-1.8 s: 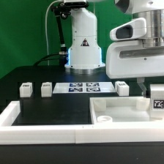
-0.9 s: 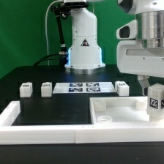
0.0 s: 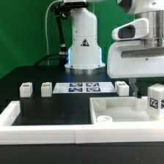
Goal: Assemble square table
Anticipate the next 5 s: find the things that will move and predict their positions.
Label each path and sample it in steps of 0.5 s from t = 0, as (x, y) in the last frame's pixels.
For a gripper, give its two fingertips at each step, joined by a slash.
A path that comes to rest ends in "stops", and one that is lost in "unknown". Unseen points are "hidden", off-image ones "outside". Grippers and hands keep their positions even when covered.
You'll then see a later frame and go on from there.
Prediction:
gripper: (142, 98)/outside (143, 98)/outside (147, 99)/outside (153, 98)/(163, 96) (151, 98)/outside (151, 97)/outside (151, 96)/(163, 98) (147, 95)/outside (143, 96)/outside (143, 98)/outside (147, 97)/outside

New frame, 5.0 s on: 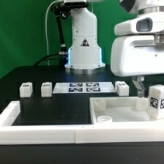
gripper: (147, 97)/outside (153, 96)/outside (152, 96)/outside (151, 97)/outside (153, 96)/(163, 99) (152, 95)/outside (148, 95)/outside (145, 97)/outside (145, 98)/outside (152, 98)/outside (153, 98)/outside

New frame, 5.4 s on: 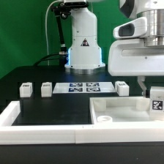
gripper: (151, 97)/outside (151, 97)/(163, 98) (153, 96)/(162, 98) (152, 95)/outside (149, 95)/outside (147, 94)/outside (147, 95)/outside (146, 96)/outside (151, 96)/outside (152, 96)/outside (149, 96)/(163, 97)

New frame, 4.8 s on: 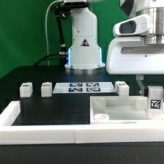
white table leg: (155, 103) (155, 103) (156, 104) (157, 104) (158, 104) (158, 104) (158, 104) (158, 104) (158, 104) (157, 104) (156, 104)
gripper: (149, 96)/(163, 96) (148, 96)/(162, 97) (149, 96)/(160, 97) (152, 95)/(156, 98) (149, 95)/(160, 100) (151, 95)/outside (146, 96)/outside (144, 97)/outside (142, 96)/outside (150, 96)/outside (150, 96)/outside

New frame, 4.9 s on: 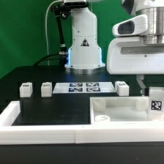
white table leg: (156, 104) (153, 104) (151, 104) stops
gripper: (150, 96)/outside (145, 95)/(160, 96) (135, 85)/outside (129, 79)/(160, 78) (115, 80)/(144, 79) (114, 80)/(141, 80) (114, 78)/(138, 78) (115, 79)/(137, 78) (115, 79)/(137, 79) (117, 80)/(139, 79) (107, 82)/(129, 81)

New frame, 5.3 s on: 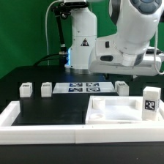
white table leg: (122, 88) (122, 88) (122, 88) (122, 88) (122, 88) (122, 88) (122, 88) (120, 88) (118, 86) (116, 77) (115, 72)
gripper: (109, 79)/(130, 80) (106, 77)/(127, 79) (110, 79)/(131, 78) (109, 77)/(130, 76) (111, 78)/(131, 77) (110, 86)/(130, 85) (112, 86)/(129, 86) (115, 87)/(124, 87) (112, 85)/(121, 85) (110, 69)/(120, 69) (110, 76)/(120, 75)

